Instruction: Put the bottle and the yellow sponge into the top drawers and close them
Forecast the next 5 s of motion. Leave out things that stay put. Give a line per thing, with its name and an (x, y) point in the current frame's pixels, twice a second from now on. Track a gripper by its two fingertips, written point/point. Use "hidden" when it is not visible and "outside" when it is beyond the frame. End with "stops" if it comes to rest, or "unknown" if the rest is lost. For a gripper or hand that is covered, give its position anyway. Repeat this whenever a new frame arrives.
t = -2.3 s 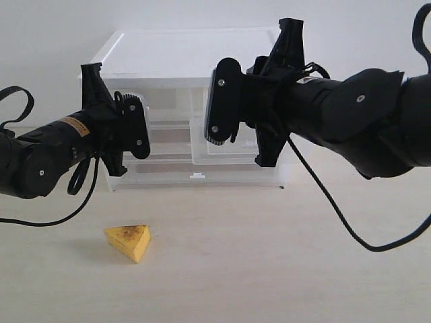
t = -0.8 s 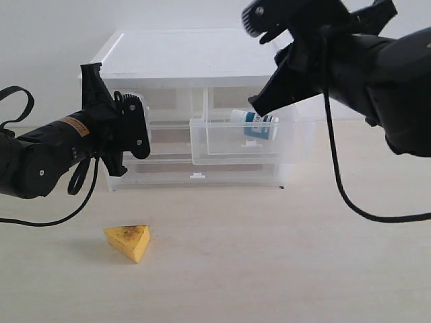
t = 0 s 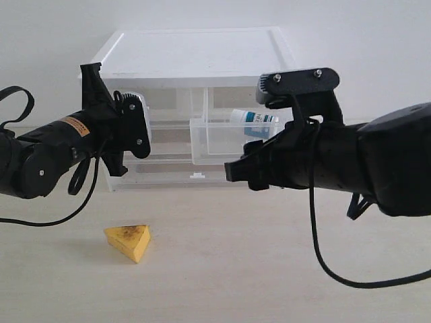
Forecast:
white bottle with teal label: (254, 124) (253, 124) (252, 116) (251, 108) (250, 101) hidden hidden hidden (250, 97) (246, 99) (232, 104)
small clear plastic drawer: (249, 131) (249, 130) (248, 124) (246, 116) (244, 110) (241, 106) (240, 105) (240, 105) (240, 105) (236, 106) (222, 111)
small clear plastic drawer: (145, 106) (145, 106) (145, 106) (145, 106) (145, 106) (145, 106) (145, 106) (145, 106) (145, 106) (141, 109) (124, 117)
white plastic drawer cabinet: (194, 109) (194, 109) (194, 109) (194, 109) (194, 109) (194, 109) (194, 109) (194, 109) (194, 109) (190, 111) (173, 117)
robot's left gripper: (136, 104)/(136, 107) (136, 104)/(137, 107) (136, 104)/(137, 107) (136, 104)/(137, 107) (136, 104)/(137, 107) (136, 104)/(137, 107) (136, 104)/(137, 107) (136, 104)/(137, 107) (136, 104)/(137, 107) (133, 104)/(135, 107) (114, 118)/(117, 121)
robot's right gripper: (244, 162)/(286, 154) (236, 169)/(276, 160) (226, 154)/(265, 145) (225, 135)/(263, 125) (222, 119)/(261, 110) (230, 113)/(267, 105) (233, 107)/(252, 103) (225, 117)/(257, 108) (271, 115)/(275, 114) (276, 103)/(276, 103) (272, 111)/(272, 111)

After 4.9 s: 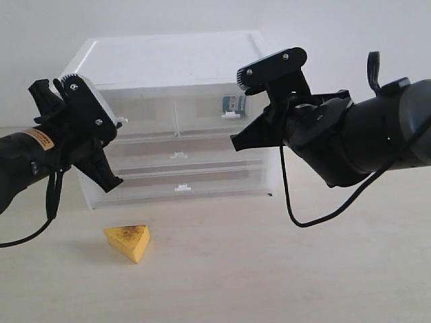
small clear plastic drawer: (124, 118) (124, 113) (124, 109) stops
white plastic drawer cabinet: (172, 118) (173, 114) (174, 110) stops
robot's left gripper: (114, 118)/(117, 121) (119, 113)/(121, 116) (118, 106)/(120, 110) (117, 105)/(118, 108) (114, 95)/(118, 109) (94, 74)/(103, 96) (110, 123)/(115, 143) (111, 119)/(117, 139) (105, 119)/(112, 138) (110, 106)/(118, 126) (109, 107)/(118, 126)
robot's right gripper: (274, 113)/(274, 112) (260, 109)/(260, 109) (257, 104)/(257, 104) (253, 110)/(254, 110) (252, 114)/(252, 114) (252, 114)/(252, 114) (251, 115)/(251, 115) (252, 114)/(252, 114) (253, 112)/(253, 112) (257, 115)/(257, 115) (263, 103)/(263, 103)

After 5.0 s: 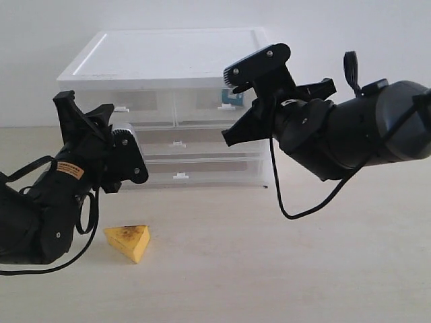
small clear plastic drawer: (124, 108) (124, 108) (124, 108) (124, 108) (124, 108) (124, 108) (123, 109) (117, 114) (112, 122) (111, 124) (110, 126)
robot's left gripper: (109, 107)/(118, 126) (110, 106)/(119, 126) (113, 98)/(121, 118) (118, 99)/(125, 118) (120, 98)/(127, 117) (121, 98)/(127, 115) (126, 107)/(127, 109) (127, 120)/(128, 122) (120, 135)/(121, 137) (123, 139)/(124, 141) (124, 144)/(125, 147)
robot's right gripper: (263, 103)/(263, 103) (255, 109)/(255, 109) (255, 109)/(255, 109) (254, 109)/(254, 109) (254, 109)/(254, 109) (254, 110)/(254, 110) stops

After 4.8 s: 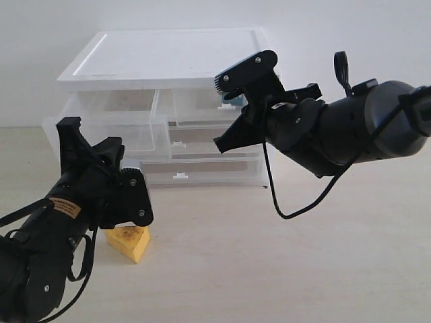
robot's left gripper: (121, 143)/(121, 146) (123, 144)/(124, 147) (127, 141)/(133, 160) (132, 156)/(145, 188) (105, 171)/(140, 194) (95, 209)/(128, 236) (112, 193)/(118, 228) (112, 210)/(103, 253) (126, 227)/(118, 258) (124, 211)/(125, 214) (126, 204)/(126, 207)

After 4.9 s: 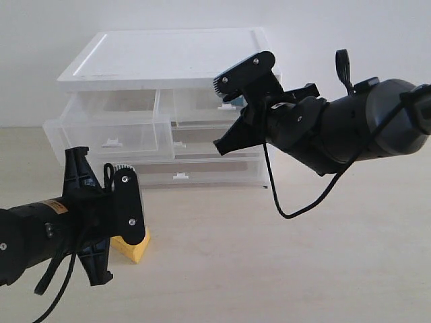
robot's left gripper: (125, 204)/(126, 207) (126, 203)/(127, 206) (126, 203)/(127, 206) (125, 239)/(125, 242) (125, 240)/(125, 243) (121, 238)/(121, 241) (84, 222)/(87, 224) (16, 203)/(20, 204) (18, 205)/(21, 206) (19, 206)/(22, 207) (21, 207)/(24, 208)
robot's right gripper: (249, 112)/(249, 112) (238, 121)/(254, 110) (249, 108)/(267, 97) (250, 133)/(267, 122) (248, 135)/(266, 125) (228, 161)/(244, 149) (189, 214)/(203, 198) (130, 237)/(150, 207) (106, 262)/(124, 231) (103, 260)/(120, 230) (108, 262)/(125, 233)

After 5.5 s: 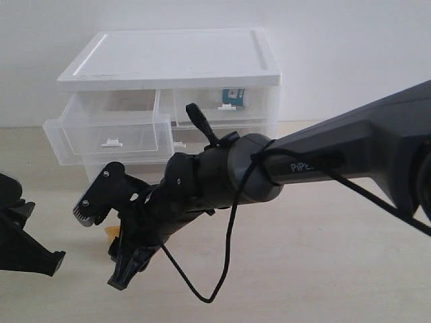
yellow wedge sponge: (129, 242) (143, 239) (146, 235) (156, 230) (166, 224) (170, 220) (170, 223) stops
robot's left gripper: (22, 207)/(25, 208) (23, 207)/(26, 208) (24, 207)/(28, 208) (27, 208)/(31, 210) (28, 209)/(31, 210) (29, 208)/(33, 209) (30, 208)/(34, 210) stops
robot's right gripper: (118, 263)/(134, 233) (129, 246)/(146, 218) (129, 247)/(148, 216) (126, 247)/(150, 210) (127, 247)/(152, 211) (120, 215)/(155, 188) (151, 223)/(191, 208) (147, 232)/(186, 216) (148, 227)/(183, 212) (150, 231)/(185, 217) (162, 229)/(176, 224)

